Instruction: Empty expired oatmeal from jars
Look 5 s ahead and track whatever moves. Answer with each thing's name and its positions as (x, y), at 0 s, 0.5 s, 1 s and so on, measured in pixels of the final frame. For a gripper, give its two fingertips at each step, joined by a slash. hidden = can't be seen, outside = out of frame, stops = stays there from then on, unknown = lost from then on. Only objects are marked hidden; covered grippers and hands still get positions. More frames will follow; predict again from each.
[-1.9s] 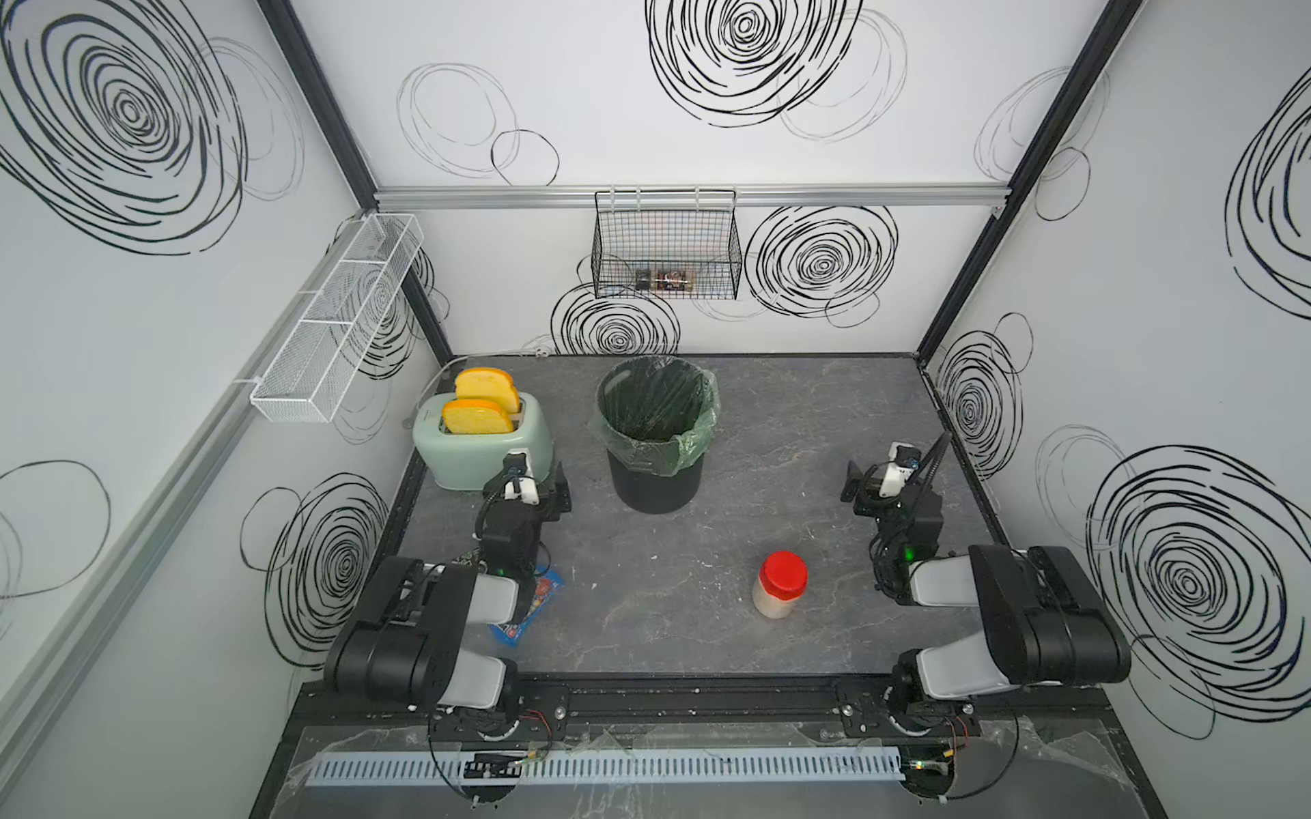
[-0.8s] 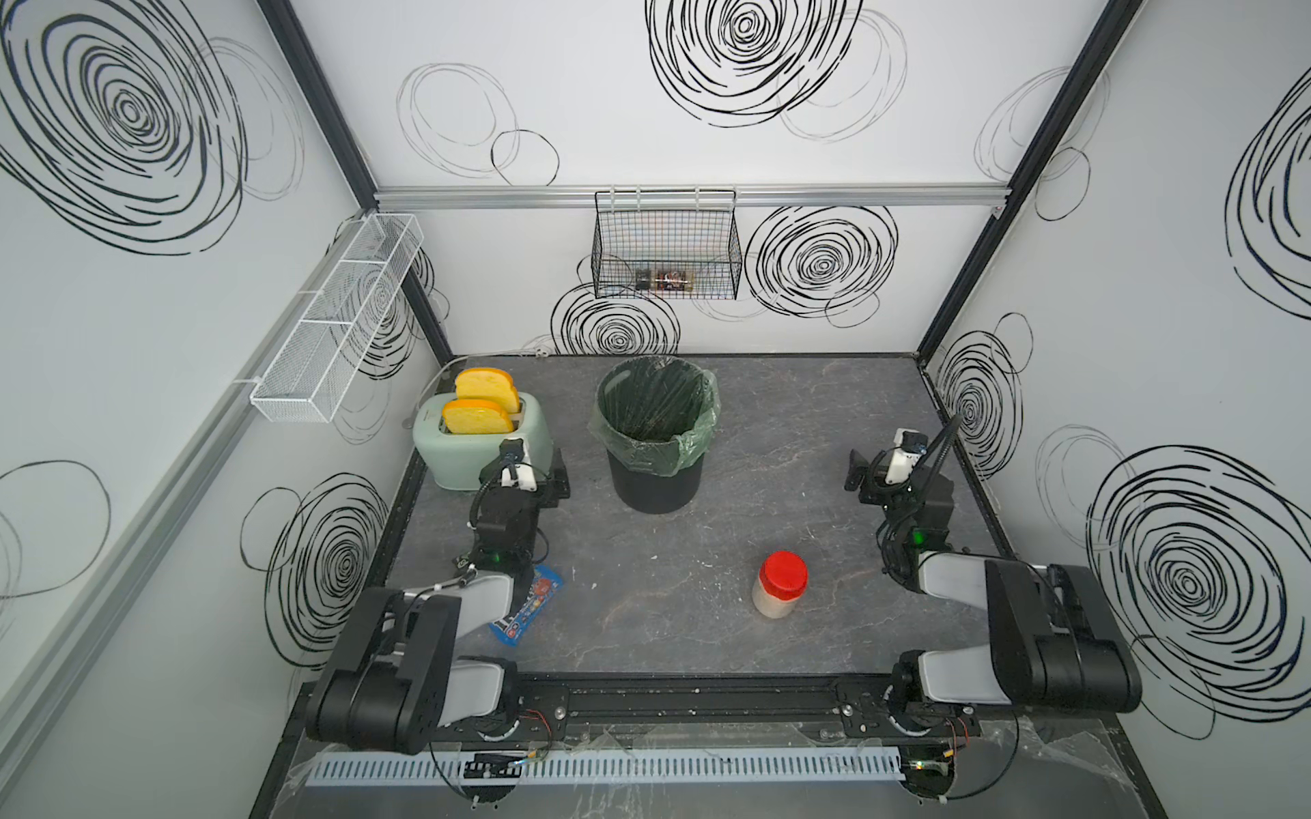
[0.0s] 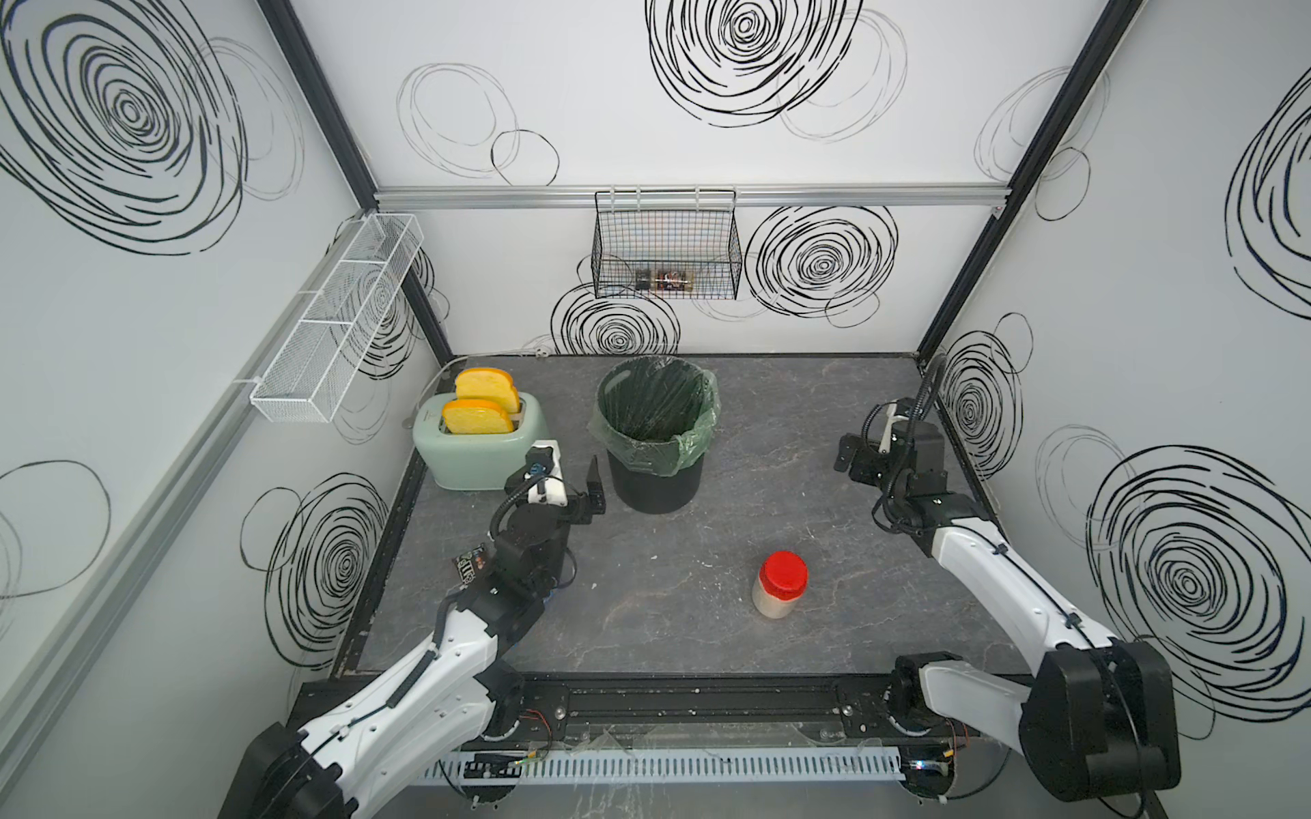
clear oatmeal jar: (778, 590) (778, 590) (778, 590) (778, 590) (778, 590) (778, 590) (778, 590) (776, 586) (768, 565) (729, 534) (671, 499)
red jar lid: (785, 573) (785, 573) (785, 573) (785, 573) (785, 573) (785, 573) (785, 573) (783, 569) (774, 549) (744, 520) (686, 495)
robot's left gripper: (538, 458)/(594, 458) (622, 500)/(675, 526) (692, 573)/(733, 621) (739, 569)/(778, 616) (762, 568)/(799, 613) (763, 564)/(799, 606) (768, 561)/(805, 604) (774, 559)/(803, 592) (767, 540)/(795, 577) (725, 497)/(748, 543) (645, 460)/(672, 498)
robot's right gripper: (841, 440)/(892, 454) (786, 498)/(838, 497) (814, 475)/(863, 488) (828, 458)/(873, 471) (826, 459)/(872, 470) (826, 458)/(871, 469) (825, 458)/(870, 469) (823, 459)/(867, 469) (819, 451)/(864, 457) (782, 444)/(824, 415) (728, 425)/(774, 420)

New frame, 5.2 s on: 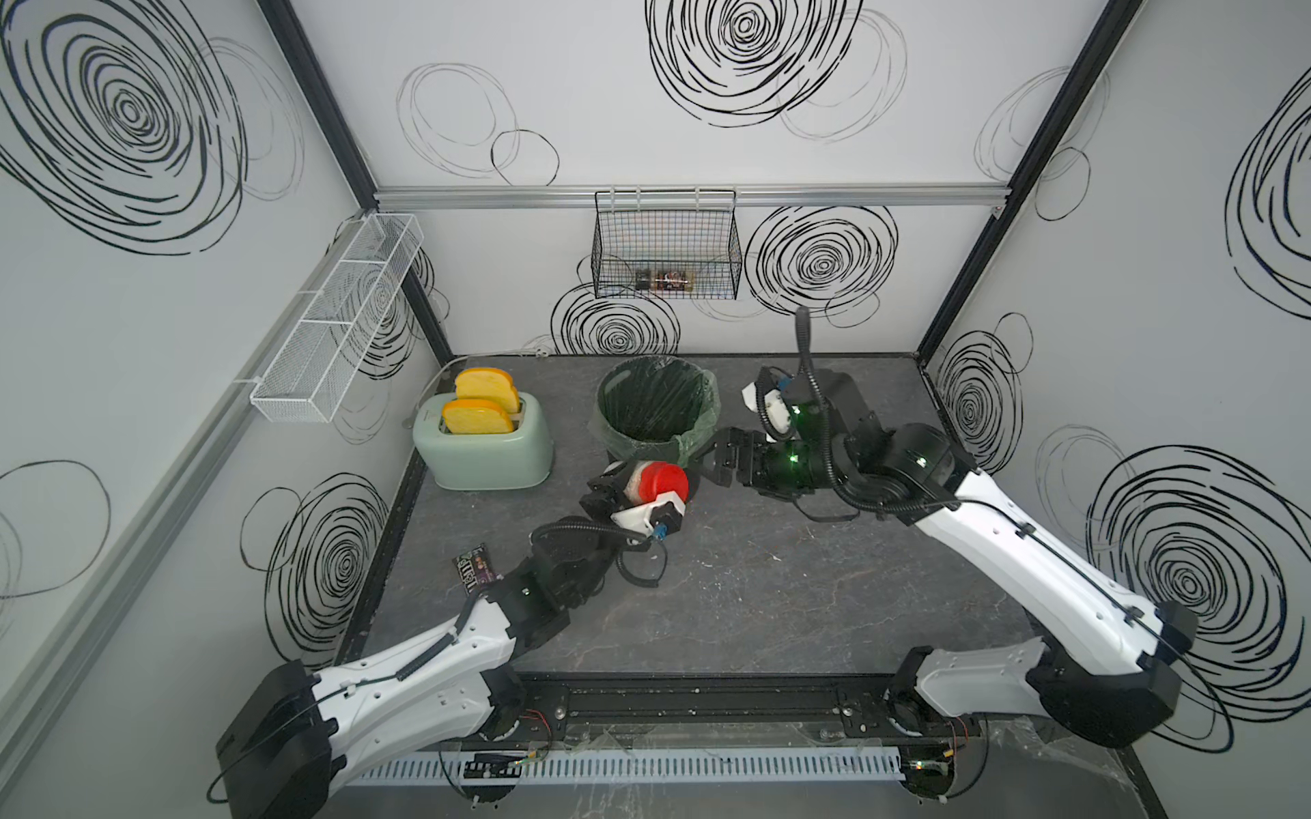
robot's left gripper: (636, 458)/(661, 491) (644, 440)/(670, 481) (648, 464)/(664, 512) (650, 473)/(665, 520) (659, 478)/(674, 526) (661, 478)/(676, 526) (662, 472)/(680, 526) (661, 463)/(682, 523) (661, 469)/(678, 514) (659, 469)/(677, 515) (646, 476)/(666, 521)
robot's right gripper: (692, 459)/(737, 474) (715, 385)/(758, 404) (716, 466)/(745, 414) (664, 534)/(680, 468) (655, 514)/(671, 462) (650, 513)/(665, 464) (653, 504)/(665, 465) (659, 490)/(673, 454) (661, 485)/(675, 449) (663, 486)/(675, 450) (676, 480)/(702, 429)

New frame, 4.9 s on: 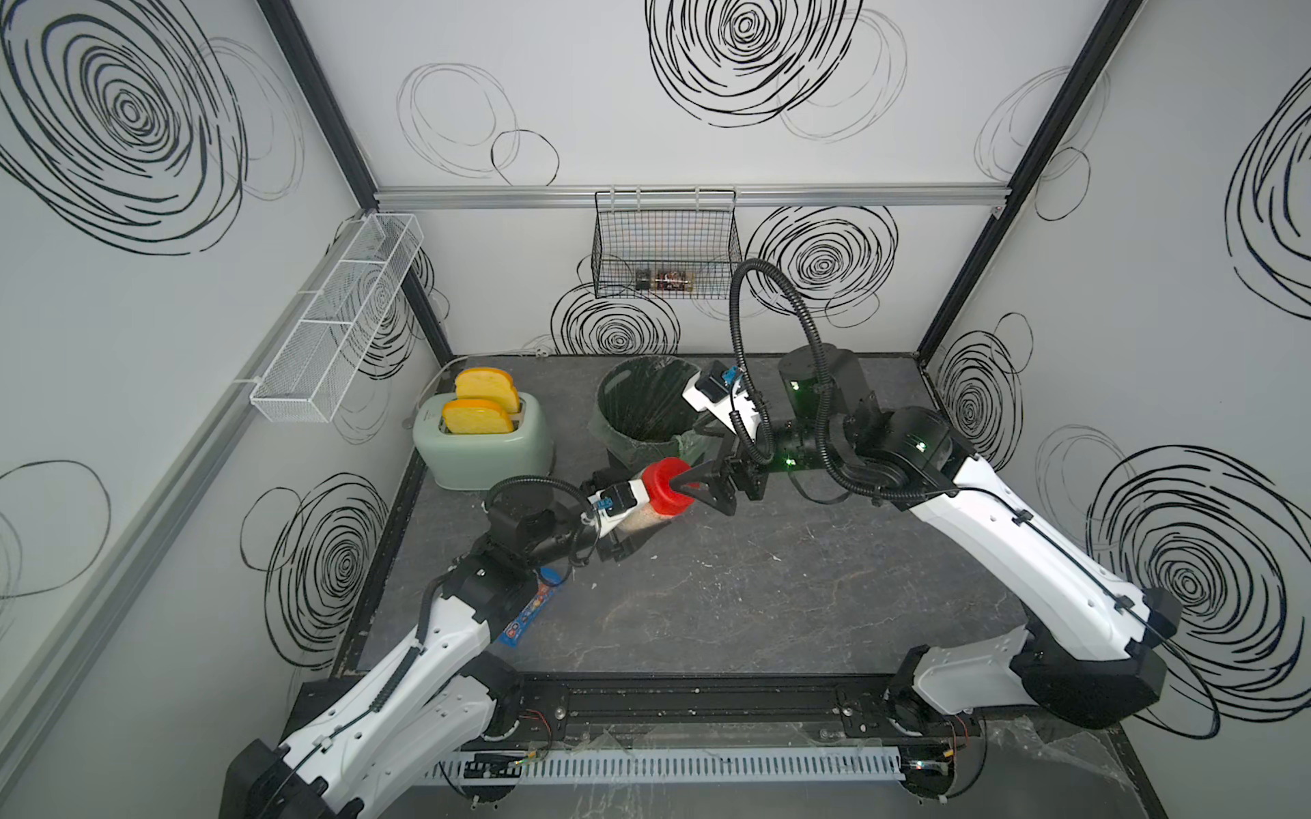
clear oatmeal jar: (649, 502) (649, 487) (647, 479) (645, 481) (643, 486) (644, 492) (645, 495) (645, 479) (654, 471) (664, 463) (671, 471)
red jar lid: (668, 485) (674, 485) (674, 477) (672, 479) (666, 472) (664, 474) (664, 476) (666, 463) (680, 461) (694, 459) (702, 467)
robot's left gripper: (649, 475)/(668, 521) (639, 463)/(664, 503) (634, 452)/(663, 488) (634, 454)/(662, 492) (636, 457)/(660, 500) (644, 460)/(664, 504) (654, 471)/(668, 519) (653, 451)/(674, 499) (645, 436)/(675, 476) (650, 436)/(678, 472) (658, 441)/(686, 478)
robot's right gripper: (671, 485)/(693, 431) (657, 444)/(705, 436) (657, 458)/(703, 467) (654, 463)/(688, 469) (648, 459)/(679, 450) (646, 463)/(673, 443) (653, 485)/(673, 452) (659, 496)/(691, 444) (709, 414)/(753, 431) (728, 393)/(737, 466) (718, 417)/(731, 487)

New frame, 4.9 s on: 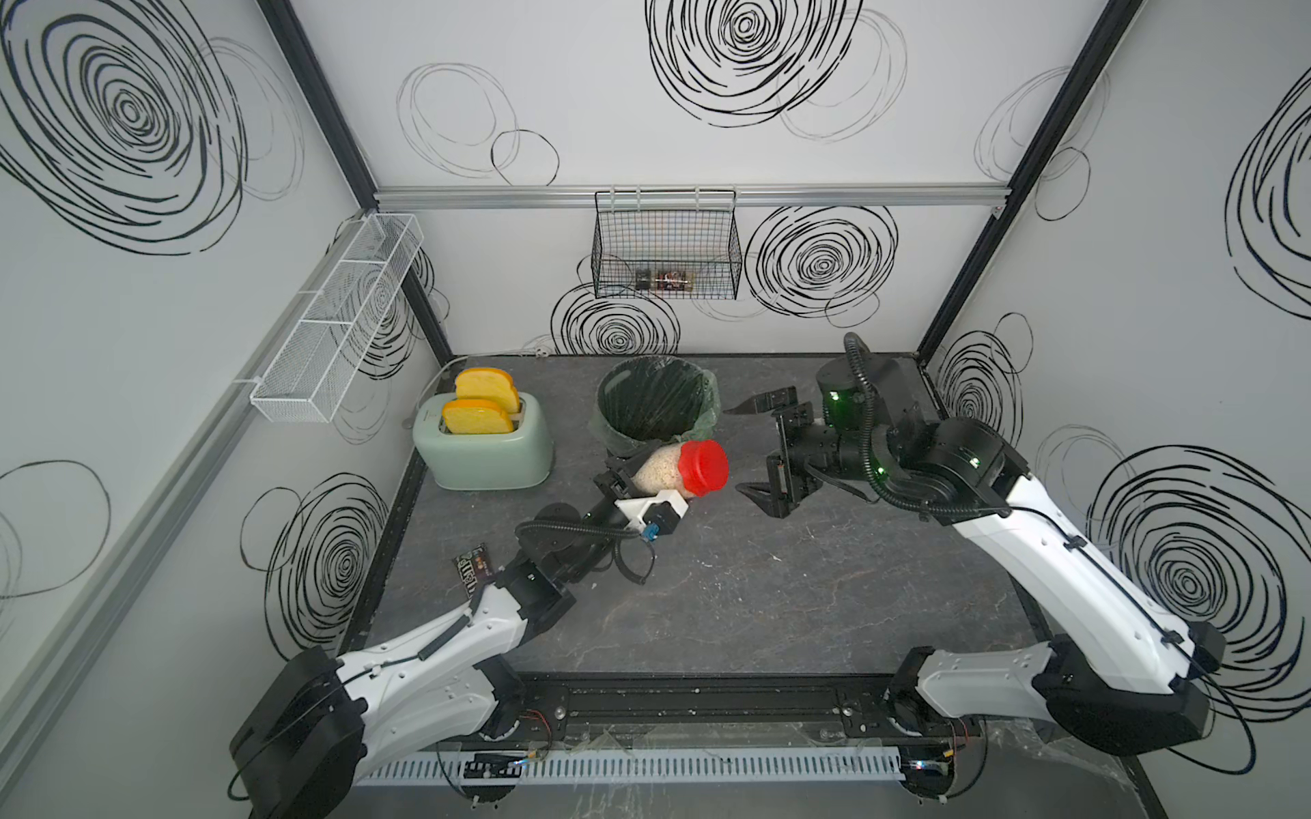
red jar lid: (703, 467) (701, 467) (699, 465) (696, 463) (694, 457) (688, 440) stops
robot's right gripper: (726, 412)/(737, 484) (700, 427)/(717, 492) (697, 433)/(712, 484) (691, 437)/(709, 483) (687, 429)/(710, 466) (675, 418)/(706, 438) (669, 431)/(703, 428) (670, 444)/(701, 424) (672, 456)/(700, 424) (672, 453)/(698, 419) (674, 441)/(699, 412)

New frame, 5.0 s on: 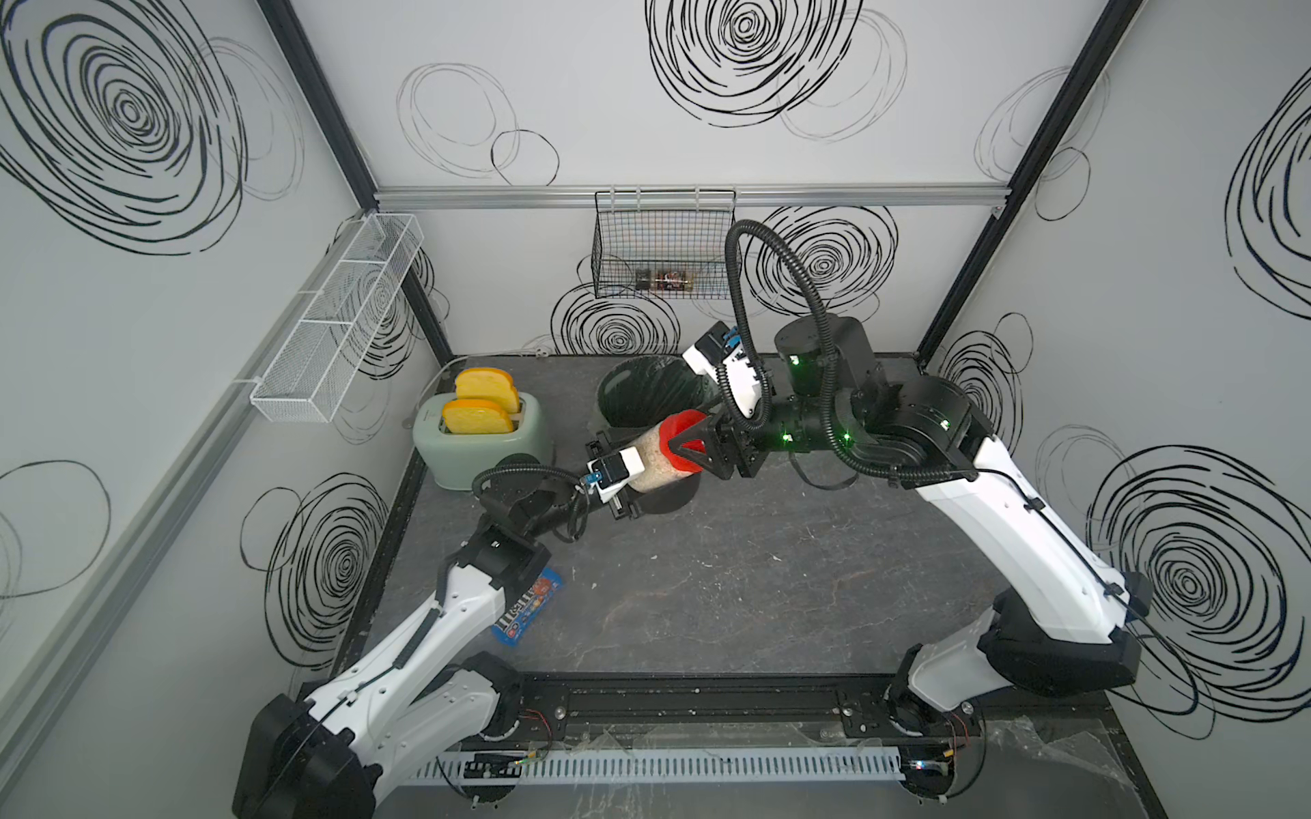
clear oatmeal jar: (660, 457) (666, 457) (665, 453) (663, 450) (662, 449) (662, 447) (662, 446) (663, 446) (674, 444) stops
red jar lid: (686, 442) (699, 442) (768, 416) (822, 419) (832, 500) (819, 524) (812, 518) stops
robot's right gripper: (674, 441)/(699, 412) (687, 454)/(707, 415) (711, 403)/(736, 368) (803, 431)/(835, 415) (819, 507)/(851, 497) (800, 518)/(830, 509) (787, 512)/(826, 502) (792, 413)/(840, 404) (735, 364)/(769, 362) (704, 404)/(732, 401) (711, 421)/(719, 421)

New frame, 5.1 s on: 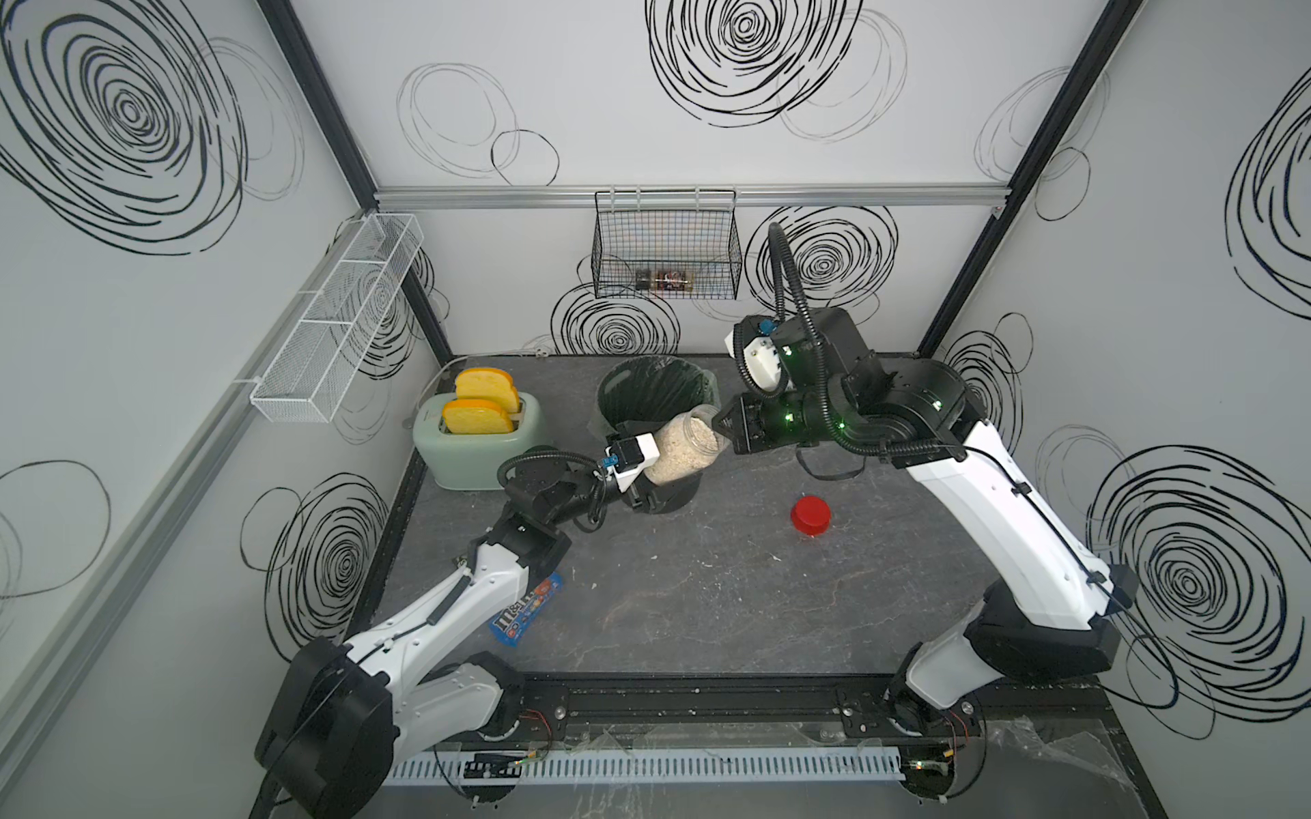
clear oatmeal jar: (684, 446) (686, 442) (678, 432) (673, 429) (647, 414) (624, 387) (619, 380) (621, 379) (621, 389) stops
robot's left gripper: (680, 424)/(701, 471) (680, 420)/(701, 467) (669, 409)/(694, 456) (664, 408)/(689, 455) (638, 393)/(666, 435) (609, 369)/(639, 405) (601, 368)/(630, 402) (600, 369)/(626, 404) (597, 379)/(618, 417) (602, 374)/(618, 414) (602, 366)/(611, 407)
robot's right gripper: (714, 423)/(718, 423) (715, 419)/(718, 419) (716, 410)/(718, 410) (700, 399)/(728, 398) (718, 380)/(748, 380) (754, 396)/(780, 399) (780, 412)/(803, 415) (781, 423)/(803, 424) stops

